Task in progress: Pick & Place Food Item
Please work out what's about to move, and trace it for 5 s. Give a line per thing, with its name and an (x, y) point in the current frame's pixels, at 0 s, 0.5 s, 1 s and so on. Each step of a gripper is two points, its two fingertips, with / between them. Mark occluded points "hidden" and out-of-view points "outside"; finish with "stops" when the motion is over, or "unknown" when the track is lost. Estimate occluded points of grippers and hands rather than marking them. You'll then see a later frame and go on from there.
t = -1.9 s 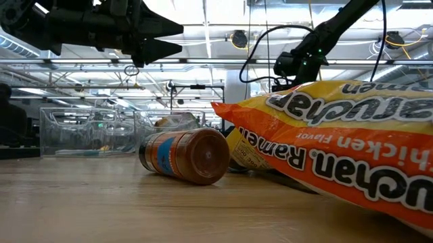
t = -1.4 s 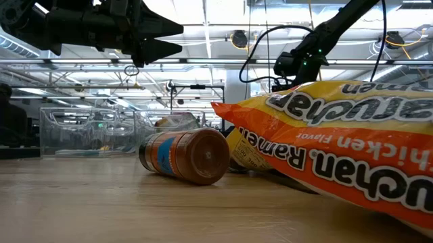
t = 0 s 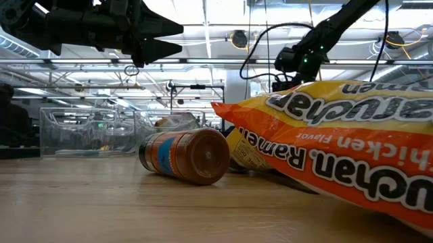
robot's left gripper: (183, 47)/(184, 28) (183, 47)/(184, 29) (186, 27)/(181, 2) (184, 13)/outside outside outside (204, 25)/(207, 17) (216, 49)/(217, 39) (220, 54)/(220, 36) (219, 37)/(218, 10) (198, 54)/(201, 26)
robot's right gripper: (287, 123)/(291, 120) (278, 93)/(282, 94) (273, 61)/(273, 73) (281, 3)/(276, 16) (270, 3)/(269, 12) (262, 20)/(268, 24) (259, 36)/(262, 41) (255, 52)/(256, 61) (254, 48)/(253, 64) (252, 52)/(245, 74) (289, 18)/(266, 52)

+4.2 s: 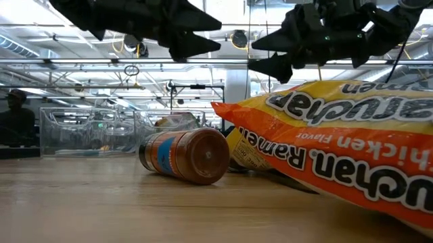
yellow ramen packet: (262, 148) (262, 148) (262, 148) (262, 148) (262, 148) (262, 148) (262, 148) (262, 148) (262, 148) (262, 147) (268, 140)
robot's left gripper: (221, 46)/(221, 27) (214, 34)/(212, 1) (194, 54)/(198, 22) (200, 93)/(211, 76) (200, 121)/(210, 108) (202, 135)/(209, 127) (216, 147)/(218, 138) (232, 158)/(231, 146) (229, 158)/(228, 149) (233, 152)/(232, 150) (240, 143)/(240, 143)
robot's right gripper: (252, 46)/(248, 65) (260, 45)/(250, 69) (298, 14)/(274, 49) (296, 28)/(276, 57) (270, 55)/(262, 71) (253, 70)/(251, 80) (247, 71)/(247, 80) (248, 76)/(248, 84) stops

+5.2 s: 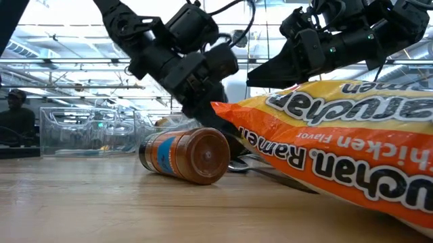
yellow ramen packet: (272, 136) (277, 115) (284, 98) (283, 94) (280, 92) (277, 96) (265, 99) (250, 97) (244, 93) stops
robot's left gripper: (245, 137)/(245, 137) (252, 120)/(252, 120) (264, 85)/(264, 85) (265, 83)/(265, 83) (272, 77)/(272, 77) (272, 77)/(272, 77) (261, 48)/(264, 47) (234, 54)/(246, 45) (235, 70)/(248, 63) (233, 76)/(246, 69) (238, 80)/(243, 77)
robot's right gripper: (248, 76)/(248, 83) (263, 79)/(254, 94) (277, 76)/(262, 100) (281, 63)/(263, 91) (279, 74)/(268, 91) (273, 84)/(272, 85) (260, 99)/(260, 99) (247, 77)/(247, 77) (246, 72)/(246, 72) stops

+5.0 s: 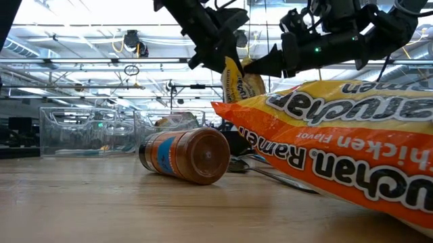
yellow ramen packet: (244, 90) (243, 90) (243, 89) (243, 89) (243, 88) (242, 86) (242, 85) (241, 85) (240, 85) (239, 85) (231, 81)
robot's left gripper: (238, 80)/(243, 77) (240, 79)/(240, 78) (239, 79)/(243, 77) (239, 68)/(243, 65) (236, 60)/(242, 55) (229, 66)/(241, 58) (230, 69)/(242, 61) (234, 73)/(245, 66) (238, 70)/(242, 68) (240, 69)/(240, 69) (232, 65)/(232, 65)
robot's right gripper: (245, 69)/(245, 69) (245, 69)/(245, 69) (245, 69)/(245, 69) (245, 68)/(245, 68) (245, 69)/(245, 69) (245, 67)/(245, 67) (244, 62)/(244, 62) (244, 61)/(244, 61) (244, 62)/(244, 62) (244, 62)/(244, 62) (244, 58)/(247, 61)

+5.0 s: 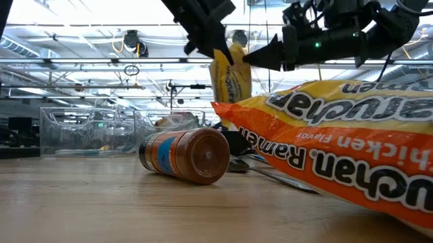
yellow ramen packet: (231, 81) (190, 59) (175, 92) (167, 117) (170, 122) (174, 124) (178, 126) (180, 128) stops
robot's left gripper: (232, 65)/(232, 65) (193, 44)/(193, 44) (177, 76)/(177, 76) (170, 106)/(170, 106) (177, 108)/(177, 108) (184, 117)/(186, 117) (186, 114)/(196, 111) (179, 111)/(190, 110) (179, 121)/(187, 121) (178, 91)/(186, 90) (206, 49)/(211, 38)
robot's right gripper: (244, 58)/(247, 61) (258, 52)/(260, 58) (256, 60)/(259, 67) (258, 65)/(260, 70) (258, 65)/(260, 71) (258, 65)/(260, 71) (258, 65)/(260, 71) (258, 65)/(260, 71) (258, 65)/(260, 71) (257, 62)/(259, 68) (260, 66)/(262, 72)

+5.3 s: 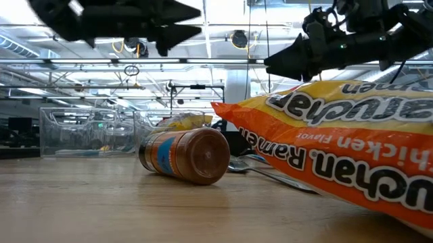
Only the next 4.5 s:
blue-handled utensil: (276, 161) (276, 161) (276, 161) (276, 161) (276, 161) (245, 140) (214, 119) (195, 103) (194, 94) (193, 87)
robot's left gripper: (203, 29)/(202, 14) (194, 15)/outside (194, 12)/outside (188, 17)/(184, 2) (185, 34)/(182, 24) (183, 53)/(184, 48) (179, 70)/(178, 70) (188, 75)/(187, 73) (199, 87)/(200, 84) (196, 90)/(196, 88)
robot's right gripper: (264, 61)/(267, 69) (265, 39)/(263, 50) (249, 90)/(243, 89) (254, 153)/(248, 142) (245, 159)/(244, 150) (239, 151)/(239, 150) (228, 128)/(228, 128) (224, 105)/(224, 105) (224, 100)/(224, 100) (221, 93)/(221, 93)

